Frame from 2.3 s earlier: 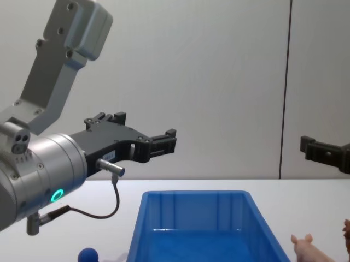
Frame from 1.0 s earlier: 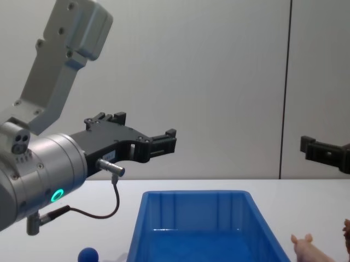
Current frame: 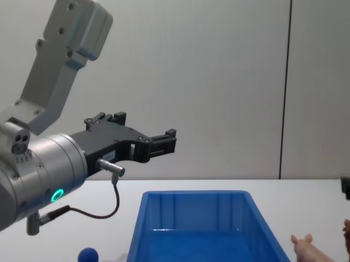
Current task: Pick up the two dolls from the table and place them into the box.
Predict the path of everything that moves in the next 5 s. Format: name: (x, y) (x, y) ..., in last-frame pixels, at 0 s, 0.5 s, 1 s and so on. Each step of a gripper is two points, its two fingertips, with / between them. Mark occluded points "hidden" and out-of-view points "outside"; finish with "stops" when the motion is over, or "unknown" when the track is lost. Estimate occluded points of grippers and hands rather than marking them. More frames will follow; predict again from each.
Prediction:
brown toy lion: (348, 240) (348, 240) (348, 238) (347, 236) (342, 226) (314, 185) (284, 161) (246, 202) (208, 243) (200, 252) (200, 252)
right gripper: (344, 183)/(349, 175) outside outside outside outside outside (292, 167)/(316, 160) (269, 176)/(304, 167) (245, 185)/(292, 174) (270, 208)/(322, 196) (299, 241)/(349, 229)

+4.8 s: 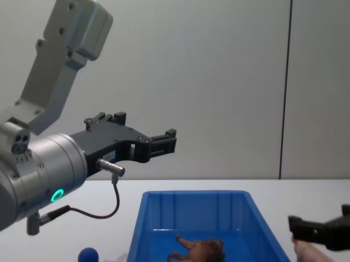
brown toy lion: (200, 252) (200, 252) (200, 252) (200, 252) (200, 252) (192, 251) (195, 252) stops
pink toy pig: (311, 253) (311, 253) (311, 253) (295, 219) (279, 186) (228, 257) (199, 261) stops
left gripper: (121, 117)/(172, 136) (121, 117)/(172, 136) (121, 117)/(172, 136) (121, 117)/(172, 136) (121, 117)/(172, 136) (121, 117)/(172, 136) (121, 117)/(172, 136) (121, 117)/(172, 136) (104, 140)/(154, 157) (87, 163)/(136, 178) (71, 194)/(120, 208)
right gripper: (293, 223)/(346, 211) (302, 251)/(349, 238) outside outside (271, 201)/(300, 194) (224, 176)/(262, 168) (241, 186)/(290, 175) (279, 193)/(331, 183) (287, 194)/(340, 185) (295, 196)/(349, 187) (296, 196)/(349, 187)

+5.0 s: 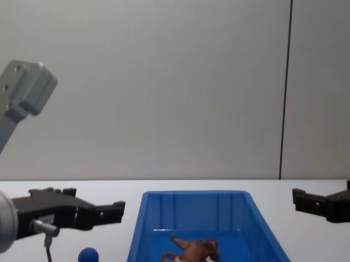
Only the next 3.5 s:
pink toy pig: (199, 261) (199, 261) (199, 261) (199, 261) (199, 261) (199, 261) (201, 261) (209, 260)
rounded blue toy: (88, 257) (88, 257) (89, 257) (92, 256) (100, 231) (119, 178) (154, 162) (171, 242)
left gripper: (71, 194)/(120, 208) (69, 220)/(117, 236) (77, 242)/(112, 254) (82, 250)/(104, 257) (89, 219)/(106, 224) (108, 165)/(124, 170) (144, 122)/(168, 128) (174, 102)/(212, 111)

